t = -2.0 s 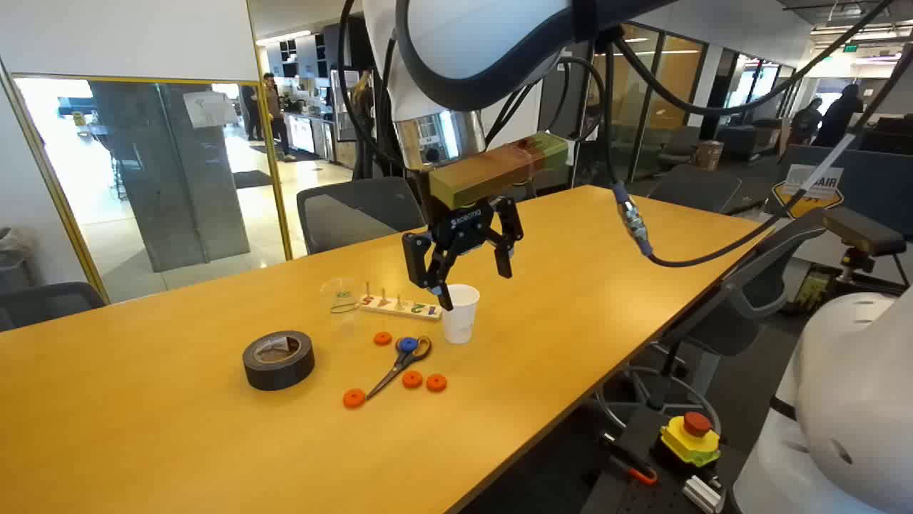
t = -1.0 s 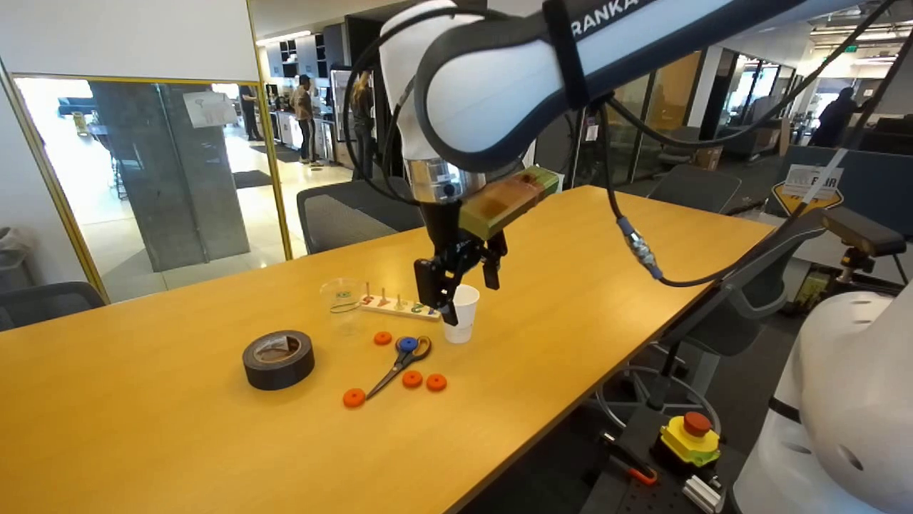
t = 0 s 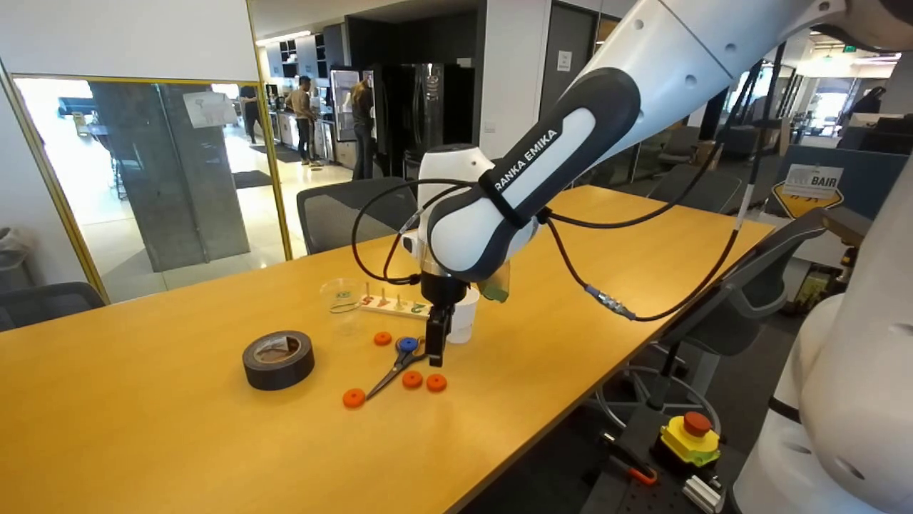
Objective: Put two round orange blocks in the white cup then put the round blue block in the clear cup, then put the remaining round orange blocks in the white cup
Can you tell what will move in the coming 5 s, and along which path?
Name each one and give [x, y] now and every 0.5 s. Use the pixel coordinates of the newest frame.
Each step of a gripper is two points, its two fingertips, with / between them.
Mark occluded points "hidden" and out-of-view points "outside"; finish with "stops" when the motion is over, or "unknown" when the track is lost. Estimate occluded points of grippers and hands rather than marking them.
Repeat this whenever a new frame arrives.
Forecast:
round orange block: [437, 383] [437, 383] [437, 383] [437, 382] [437, 381] [437, 380] [432, 346] [428, 310] [437, 281] [449, 284] hidden
gripper: [444, 331]/[436, 363] [438, 353]/[433, 383] [435, 359]/[430, 388] [439, 361]/[435, 391] [437, 363]/[433, 393] [436, 370]/[434, 388] [434, 370]/[432, 383] [413, 316]/[410, 329] [438, 275]/[433, 286] [456, 283]/[450, 293] [460, 283]/[451, 297]

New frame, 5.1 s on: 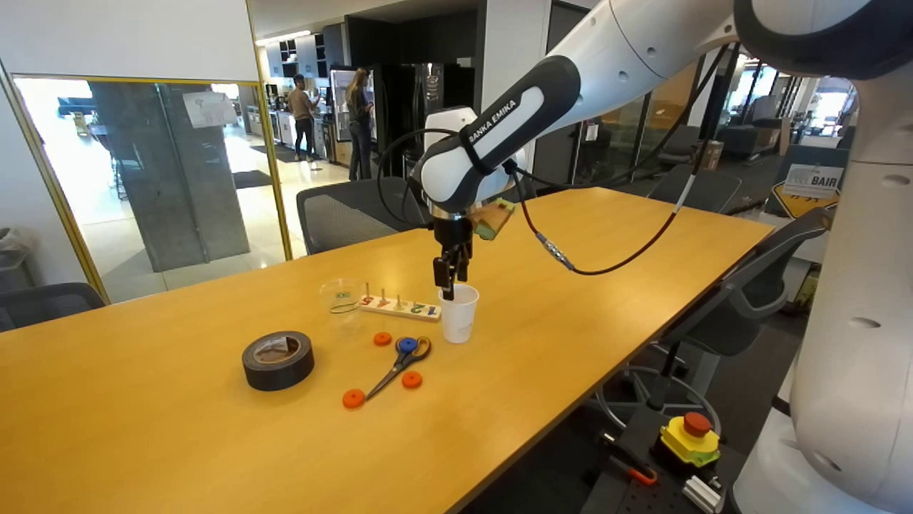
round orange block: [412, 380] [412, 380] [412, 380] [412, 380] [412, 380] [412, 380] [412, 379] [415, 369] [430, 336] [445, 304] [454, 284]
gripper: [462, 281]/[450, 298] [437, 297]/[421, 321] [419, 343]/[395, 369] [421, 357]/[390, 381] [428, 360]/[397, 384] [429, 363]/[398, 388] [422, 373]/[405, 387] [416, 364]/[402, 374] [423, 295]/[408, 302] [451, 277]/[435, 282] [466, 285]/[449, 289]

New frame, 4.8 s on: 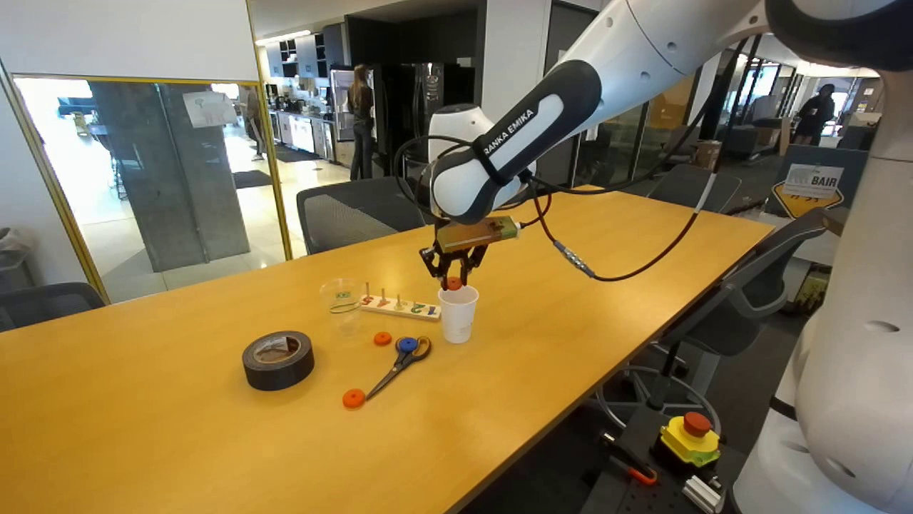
round blue block: [407, 344] [407, 344] [407, 344] [407, 344] [407, 344] [407, 344] [407, 344] [407, 346] [408, 348] [404, 340] [386, 300]
gripper: [462, 282]/[445, 287] [470, 284]/[446, 290] [467, 280]/[429, 292] [439, 300]/[409, 320] [422, 320]/[404, 344] [417, 330]/[405, 354] [415, 334]/[404, 357] [416, 333]/[405, 356] [413, 339]/[406, 353] [409, 335]/[404, 345] [393, 294]/[387, 304]

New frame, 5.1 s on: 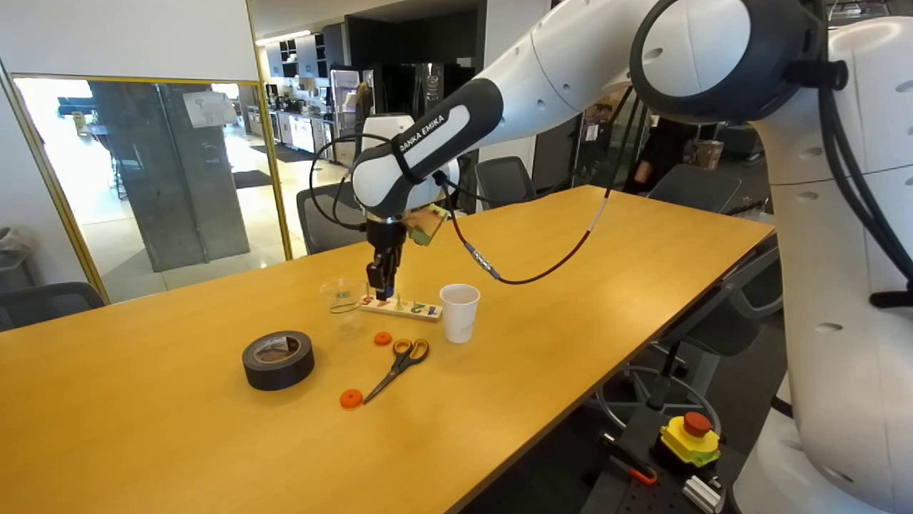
round blue block: [384, 294] [364, 290] [344, 286] [344, 308] [344, 327] stops
gripper: [390, 289]/[384, 299] [368, 273]/[362, 282] [350, 281]/[344, 290] [347, 280]/[340, 290] [353, 268]/[337, 287] [368, 266]/[346, 284] [387, 304]/[365, 324] [399, 330]/[377, 352] [397, 328]/[375, 350] [395, 329]/[375, 349] [388, 334]/[378, 343]

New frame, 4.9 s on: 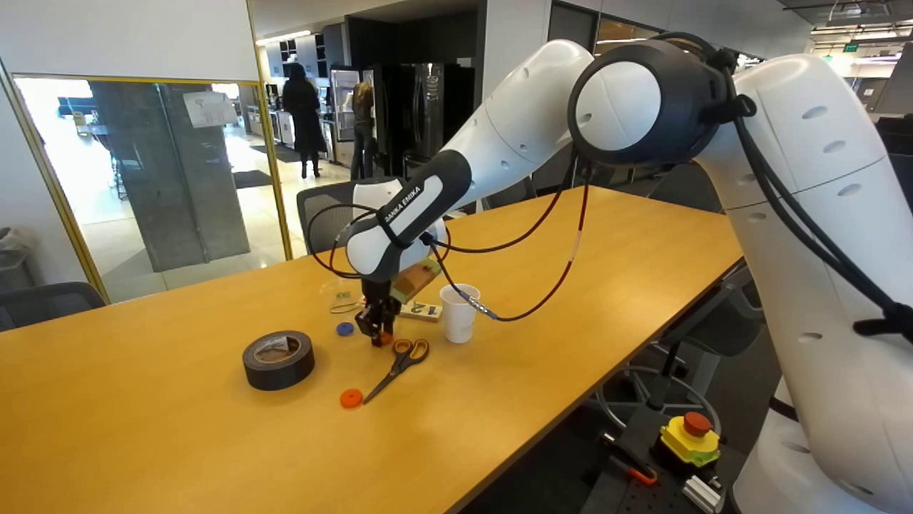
round orange block: [384, 338] [381, 316] [417, 292] [450, 275] [460, 288] hidden hidden hidden hidden hidden hidden
gripper: [388, 334]/[378, 344] [388, 315]/[377, 324] [421, 266]/[408, 275] [461, 272]/[447, 281] [471, 285]/[456, 294] [476, 288]/[454, 301] [457, 281]/[426, 301] [405, 314]/[380, 342] [363, 344]/[350, 380] [355, 374]/[349, 410] [357, 379]/[352, 412]

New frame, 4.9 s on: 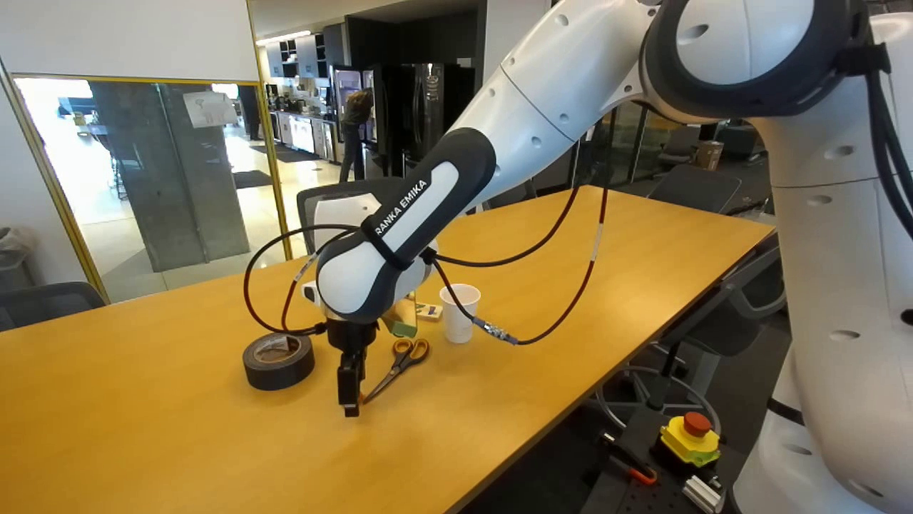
round orange block: [351, 398] [351, 398] [351, 398] [351, 398] [357, 374] [374, 330] [405, 312] [436, 294] hidden hidden hidden
gripper: [358, 379]/[353, 413] [352, 379]/[346, 412] [350, 381]/[344, 413] [348, 390]/[345, 405] [352, 381]/[349, 394] [377, 301]/[370, 312] [423, 268]/[414, 277] [448, 277]/[437, 286] [461, 283]/[449, 291] [472, 275]/[448, 291] [507, 260]/[480, 278]

